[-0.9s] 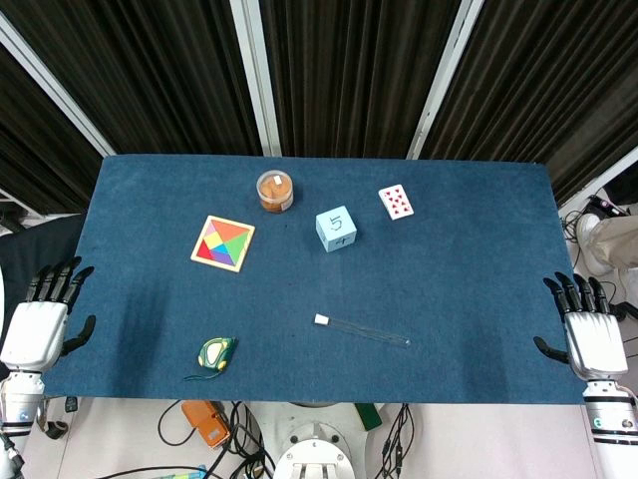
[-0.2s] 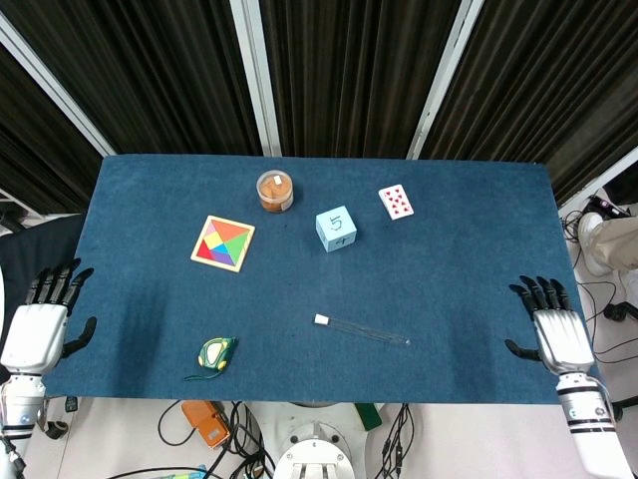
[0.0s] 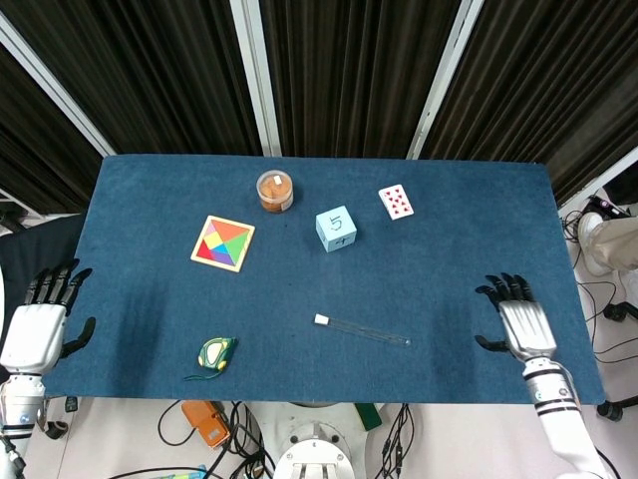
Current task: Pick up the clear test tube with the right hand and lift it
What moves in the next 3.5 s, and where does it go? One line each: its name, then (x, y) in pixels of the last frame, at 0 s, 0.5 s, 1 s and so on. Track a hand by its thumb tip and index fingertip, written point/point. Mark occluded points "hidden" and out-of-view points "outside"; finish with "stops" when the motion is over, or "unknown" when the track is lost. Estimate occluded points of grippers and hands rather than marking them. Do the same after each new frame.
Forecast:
clear test tube with white cap: (362, 330) (362, 330) (361, 327) (361, 322) (360, 317) (358, 309) (354, 291) (354, 263)
right robot hand: (477, 337)/(477, 290) (397, 340)/(392, 302) (365, 333)/(362, 312) (359, 327)/(359, 316) (358, 323)/(358, 313) (356, 316)/(355, 305) (353, 297)/(353, 286) (356, 269)/(355, 258)

